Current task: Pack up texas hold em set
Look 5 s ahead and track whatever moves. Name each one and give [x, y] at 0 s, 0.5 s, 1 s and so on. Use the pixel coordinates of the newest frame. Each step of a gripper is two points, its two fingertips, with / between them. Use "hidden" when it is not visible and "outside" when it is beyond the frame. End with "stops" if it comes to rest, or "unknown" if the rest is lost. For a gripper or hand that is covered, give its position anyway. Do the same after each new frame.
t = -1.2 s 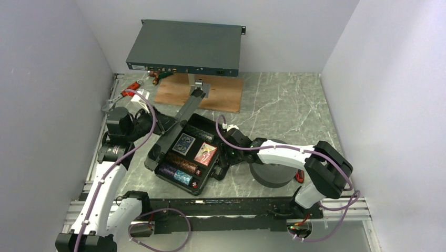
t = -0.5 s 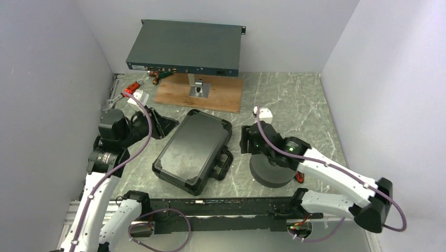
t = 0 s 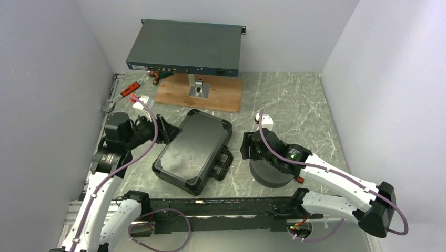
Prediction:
robot's left gripper: [171, 125]/[182, 129] [179, 139]/[191, 144] [192, 146]/[201, 151] [201, 152]/[204, 154] [202, 160]/[203, 161] stops
robot's right gripper: [241, 149]/[254, 148] [230, 151]/[250, 147] [231, 153]/[250, 149] [230, 155]/[246, 151] [226, 160]/[239, 157] [229, 164]/[239, 161] [233, 165]/[234, 165] [230, 167]/[231, 167] [229, 168]/[229, 168] [226, 166]/[226, 166] [220, 158]/[220, 158]

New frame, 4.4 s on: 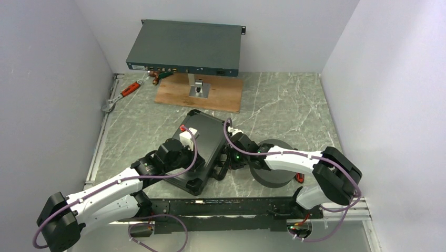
robot's left gripper: [204, 161]/[204, 161] [205, 161]/[205, 161] [205, 161]/[205, 161] [203, 163]/[203, 163] [201, 164]/[201, 164] [197, 160]/[201, 162] [192, 156]/[199, 160] [184, 154]/[194, 158] [173, 142]/[187, 148] [150, 126]/[172, 135] [143, 131]/[166, 138]
robot's right gripper: [226, 166]/[226, 166] [220, 158]/[220, 158] [220, 158]/[220, 158] [221, 162]/[221, 162] [220, 163]/[221, 163] [220, 164]/[220, 164] [217, 162]/[217, 162] [222, 161]/[223, 161] [227, 148]/[243, 145] [240, 131]/[259, 128] [248, 134]/[266, 132]

